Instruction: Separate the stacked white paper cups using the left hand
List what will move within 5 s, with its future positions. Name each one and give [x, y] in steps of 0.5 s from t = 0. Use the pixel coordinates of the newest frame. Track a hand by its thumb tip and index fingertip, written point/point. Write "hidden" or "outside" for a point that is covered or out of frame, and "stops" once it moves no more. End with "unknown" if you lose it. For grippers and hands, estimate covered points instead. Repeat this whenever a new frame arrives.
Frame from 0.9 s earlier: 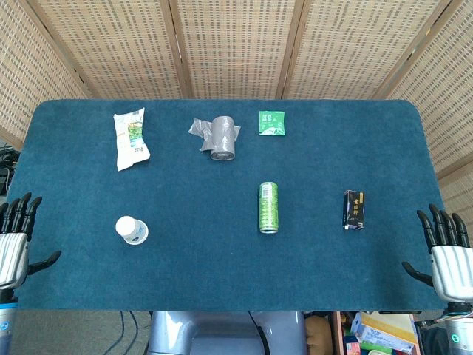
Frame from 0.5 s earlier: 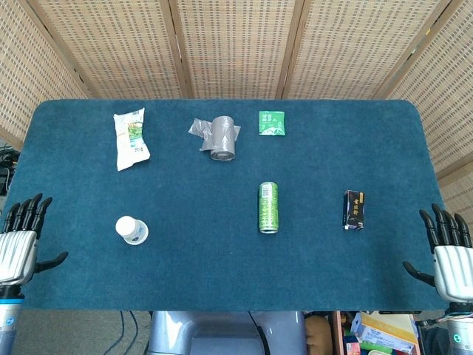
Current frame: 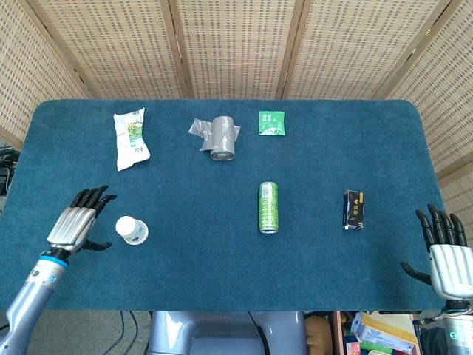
white paper cup: [132, 230] [132, 230] [132, 230] [132, 230] [132, 230] [130, 227] [127, 220] [142, 218] [159, 225] [160, 228] [161, 229]
left robot hand: [111, 244]/[116, 197] [123, 241]/[130, 208] [123, 240]/[129, 212] [123, 238]/[128, 214] [125, 237]/[129, 216] [123, 235]/[127, 213] [118, 230]/[122, 207] [132, 227]/[137, 203] [149, 231]/[154, 206] [145, 230]/[149, 190] [142, 229]/[146, 180]

